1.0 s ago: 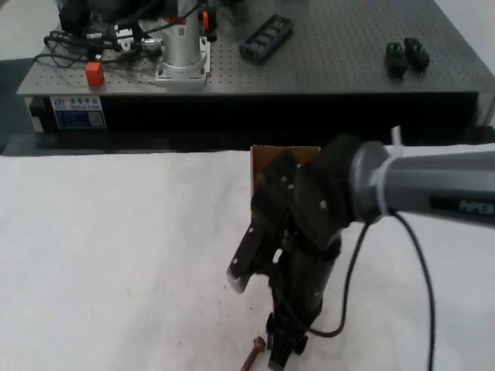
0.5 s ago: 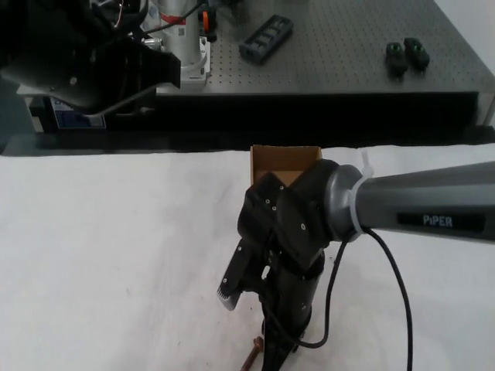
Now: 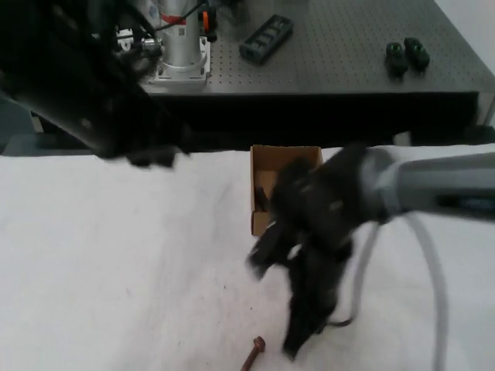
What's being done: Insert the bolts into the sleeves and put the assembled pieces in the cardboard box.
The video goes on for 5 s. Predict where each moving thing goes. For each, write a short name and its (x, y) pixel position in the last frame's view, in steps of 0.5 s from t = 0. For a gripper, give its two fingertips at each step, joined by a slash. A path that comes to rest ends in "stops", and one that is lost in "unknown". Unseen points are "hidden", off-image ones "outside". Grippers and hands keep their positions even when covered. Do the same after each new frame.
copper-colored bolt: (251, 359) (251, 359) (251, 359) (251, 359) (281, 275) (332, 137) (350, 134) (346, 122) (349, 117) (356, 122) (350, 138)
black cylindrical sleeve: (292, 347) (435, 297) (480, 296) (480, 299) (458, 303) (420, 307) (355, 224) (348, 212) (350, 196) (353, 171) (350, 143)
left gripper: (186, 141)/(169, 158) (278, 331)/(250, 334) (298, 367)/(265, 366) (295, 369)/(259, 368) (316, 282)/(288, 278) (356, 133)/(341, 127) (356, 128)/(349, 120) (350, 117)/(344, 111) (352, 112)/(346, 106) (358, 119)/(350, 111) (338, 126)/(311, 99)
right gripper: (288, 354)/(292, 345) (429, 305)/(438, 297) (473, 308)/(485, 299) (472, 311)/(485, 302) (451, 313)/(462, 304) (416, 315)/(424, 307) (351, 232)/(358, 224) (344, 220)/(351, 212) (346, 203)/(353, 196) (349, 178)/(356, 170) (346, 146)/(354, 138)

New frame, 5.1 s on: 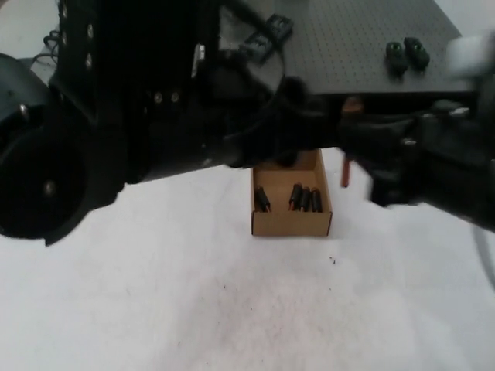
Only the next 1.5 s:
copper-colored bolt: (349, 141) hidden hidden (272, 199)
black cylindrical sleeve: (350, 138) hidden hidden (271, 196)
left gripper: (334, 128)/(303, 97) (262, 206)/(235, 169) (189, 284)/(167, 241) (144, 349)/(128, 295)
right gripper: (345, 140)/(353, 132) (307, 162)/(315, 154) (269, 183)/(278, 176) (287, 156)/(303, 151)

